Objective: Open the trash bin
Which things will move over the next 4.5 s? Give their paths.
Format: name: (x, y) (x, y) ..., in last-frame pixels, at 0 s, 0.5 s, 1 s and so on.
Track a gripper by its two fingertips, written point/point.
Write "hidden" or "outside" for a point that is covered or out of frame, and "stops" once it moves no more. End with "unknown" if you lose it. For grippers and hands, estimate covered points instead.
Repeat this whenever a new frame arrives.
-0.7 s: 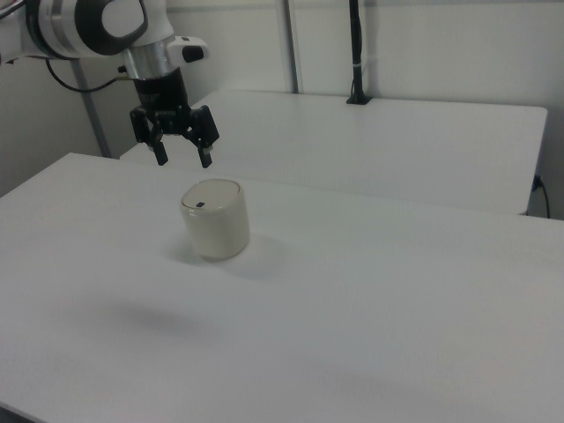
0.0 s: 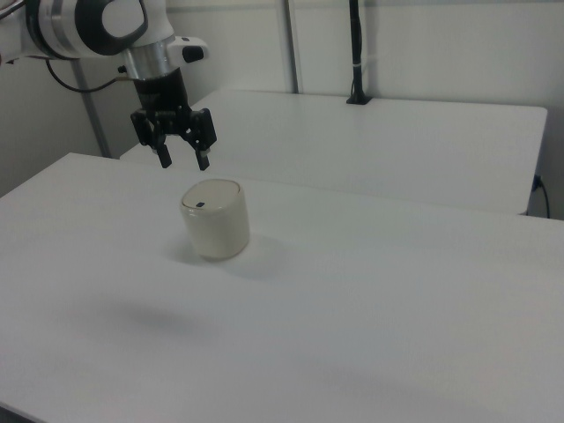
cream trash bin lid: (211, 194) (211, 194) (211, 194) (211, 194) (211, 194) (211, 194) (214, 177) (217, 166) stops
gripper: (206, 166)/(169, 165) (191, 174)/(189, 174) (198, 175)/(196, 175) (201, 184)/(200, 184) (202, 194)/(200, 193) (202, 199)/(202, 199) (197, 185)/(197, 185) (195, 169)/(191, 169) (201, 169)/(179, 167) (208, 166)/(170, 162)

